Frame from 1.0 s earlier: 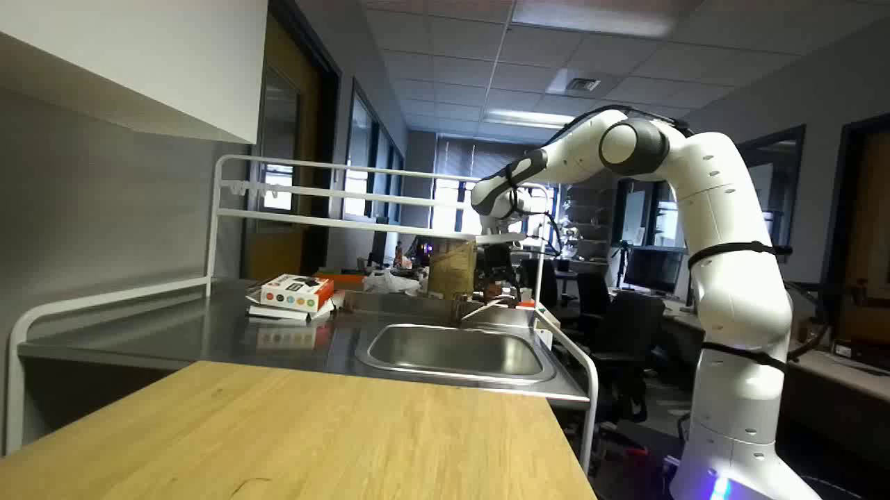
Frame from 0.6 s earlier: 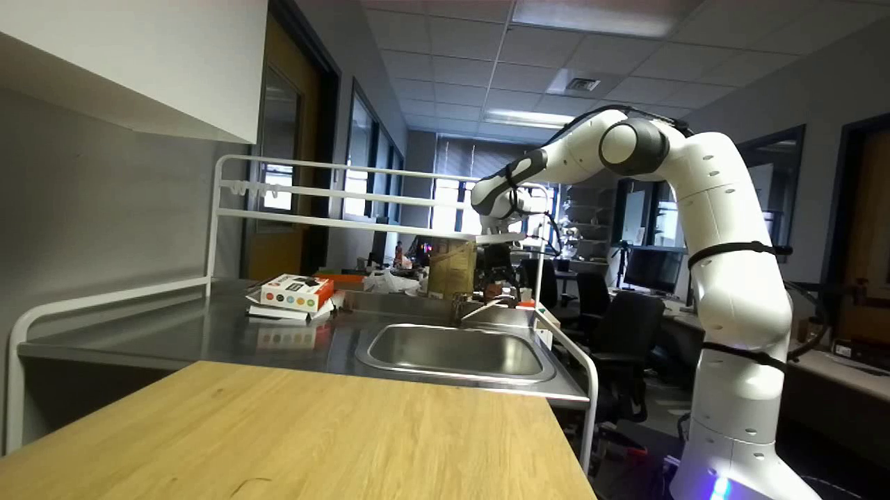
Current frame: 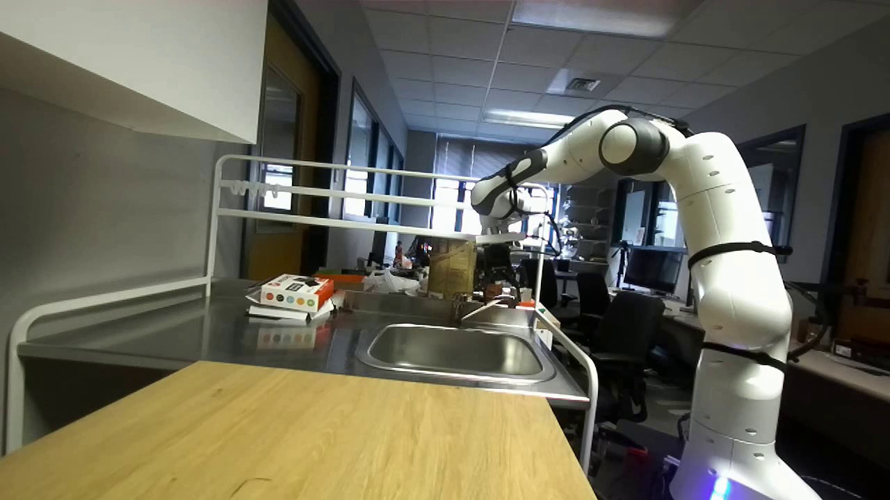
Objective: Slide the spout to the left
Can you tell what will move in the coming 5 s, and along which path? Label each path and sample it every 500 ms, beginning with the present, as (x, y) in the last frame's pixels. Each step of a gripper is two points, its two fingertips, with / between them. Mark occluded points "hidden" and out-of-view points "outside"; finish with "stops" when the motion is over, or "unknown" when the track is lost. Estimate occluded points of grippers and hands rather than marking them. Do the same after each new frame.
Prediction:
metal faucet spout: (483, 307) (483, 307) (483, 307) (482, 307) (480, 307) (472, 306) (464, 306) stops
gripper: (518, 301)/(487, 304) (518, 304)/(487, 306) (514, 311)/(489, 313) (502, 314)/(494, 314) (497, 314)/(496, 314) (487, 308)/(485, 308) (483, 297)/(482, 297) (486, 296)/(485, 297) (482, 305)/(480, 306) (476, 316)/(475, 317) (476, 314)/(475, 315)

